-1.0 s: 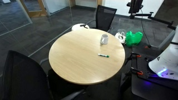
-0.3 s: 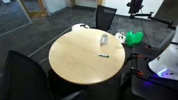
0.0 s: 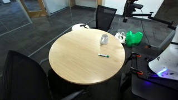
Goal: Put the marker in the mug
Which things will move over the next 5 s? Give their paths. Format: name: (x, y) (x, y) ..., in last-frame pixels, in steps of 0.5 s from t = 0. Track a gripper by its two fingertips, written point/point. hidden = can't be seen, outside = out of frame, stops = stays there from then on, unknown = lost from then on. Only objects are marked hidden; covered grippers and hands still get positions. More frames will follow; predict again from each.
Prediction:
white marker with green cap: (103, 56) (103, 56) (103, 56) (103, 56) (103, 56) (103, 56) (103, 56) (103, 56) (103, 56) (103, 55) (103, 51)
gripper: (124, 16)/(125, 22) (114, 26)/(115, 32) (110, 35)/(110, 41) (109, 38)/(109, 44) (109, 41)/(109, 47) (107, 47)/(107, 53) (105, 51)/(104, 57) (103, 52)/(102, 58) (102, 53)/(101, 57) (102, 55)/(102, 56) (102, 54)/(102, 55)

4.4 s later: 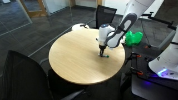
white marker with green cap: (103, 56) (103, 52) (103, 48) (102, 43) (101, 37) (101, 34) hidden hidden hidden (106, 30) hidden
gripper: (102, 55)/(101, 56) (102, 55)/(102, 56) (101, 50)/(101, 51) (100, 40)/(99, 41) (100, 34)/(99, 35) (100, 29)/(99, 30) (102, 24)/(100, 24) (105, 24)/(104, 24) (106, 25)/(104, 25) (108, 26)/(106, 26) (108, 28)/(106, 28)

